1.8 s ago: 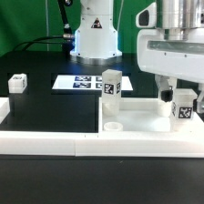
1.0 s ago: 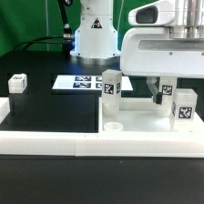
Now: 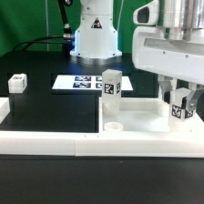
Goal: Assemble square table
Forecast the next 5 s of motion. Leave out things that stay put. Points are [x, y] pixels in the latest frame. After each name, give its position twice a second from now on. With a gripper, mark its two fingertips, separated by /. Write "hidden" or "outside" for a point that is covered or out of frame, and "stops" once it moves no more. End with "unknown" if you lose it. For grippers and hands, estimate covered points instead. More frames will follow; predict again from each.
gripper: [172, 103]/[186, 108] [173, 101]/[174, 107] [174, 101]/[173, 106] [177, 101]/[171, 105] [175, 101]/[170, 105] [178, 99]/[167, 107] [178, 99]/[167, 107] [172, 77]/[167, 81] [143, 70]/[152, 69] [81, 58]/[101, 53] [62, 57]/[91, 53]

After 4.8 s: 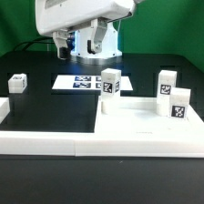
gripper: [66, 58]/[92, 53] [55, 56]/[89, 54] [55, 56]/[89, 54] [55, 56]/[89, 54] [3, 75]/[35, 76] outside/[16, 79] outside/[20, 83] outside/[22, 78] outside/[27, 80] [6, 82]/[31, 81] [13, 82]/[24, 81]

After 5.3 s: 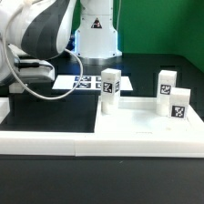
white tagged table leg: [18, 83] [19, 67] [21, 50] [33, 40] [45, 33] [58, 35] [107, 34] [95, 45] [111, 73] [125, 73] [108, 87]
gripper: [12, 82]/[24, 81] [14, 63]/[27, 62] [13, 52]/[25, 51] [33, 32]/[48, 32] [35, 30]/[51, 31] [60, 31]/[76, 32] [98, 32]/[115, 31] [86, 43]/[103, 44] [112, 68]/[130, 66] [122, 66]/[140, 64] [100, 84]/[118, 84]

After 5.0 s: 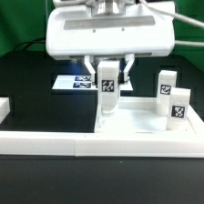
white tagged table leg: [108, 87] [105, 97] [111, 101] [112, 104] [113, 104] [113, 104] [113, 104] [113, 104] [113, 104] [111, 104] [108, 104]
white tagged table leg: [179, 110] [179, 110] [178, 108] [177, 106] stops
white tagged table leg: [111, 89] [111, 89] [107, 90] [101, 90] stops
white tagged table leg: [166, 91] [166, 91] [161, 90] [155, 88] stops
white square tabletop: [146, 118] [146, 118] [143, 117] [139, 116] stops
gripper: [100, 84]/[118, 84] [99, 94]/[116, 94] [102, 101]/[119, 101] [106, 103]/[124, 104] [97, 104]/[133, 106] [96, 104]/[134, 106] [99, 91]/[138, 90] [108, 92]/[146, 89] [109, 93]/[146, 89] [81, 86]/[118, 89] [94, 96]/[131, 98]

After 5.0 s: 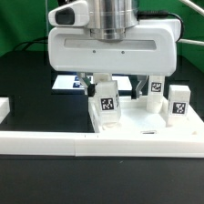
white tagged table leg: [108, 104] [108, 104] [111, 105] [112, 105] [112, 106] [113, 105] [113, 105] [113, 105] stops
white tagged table leg: [178, 106] [178, 106] [178, 106] [180, 108] [181, 110] [182, 110] stops
white tagged table leg: [103, 90] [103, 90] [103, 90] [105, 90] [109, 90] [110, 90] stops
white tagged table leg: [156, 89] [156, 89] [156, 89] [159, 89] [164, 91] [165, 91] stops
white square tabletop: [140, 116] [140, 116] [140, 116] [142, 117] [145, 118] [146, 118] stops
gripper: [94, 96]/[131, 98] [93, 95]/[132, 96] [104, 96]/[122, 97] [107, 96]/[122, 99] [107, 96]/[122, 99] [107, 96]/[122, 99] [109, 96]/[117, 100] [117, 97]/[117, 101] [114, 96]/[132, 102] [106, 98]/[137, 101] [98, 101]/[137, 100]

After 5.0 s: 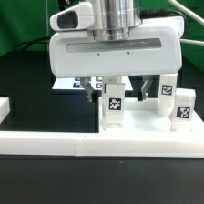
gripper: [98, 101]/[137, 100] [110, 100]/[126, 101] [112, 102]/[122, 106] [120, 102]/[119, 108] [109, 98]/[129, 107] [103, 100]/[133, 105] [92, 102]/[132, 101] [104, 101]/[120, 103] [107, 100]/[115, 105] [110, 100]/[108, 106] [105, 98]/[124, 107]

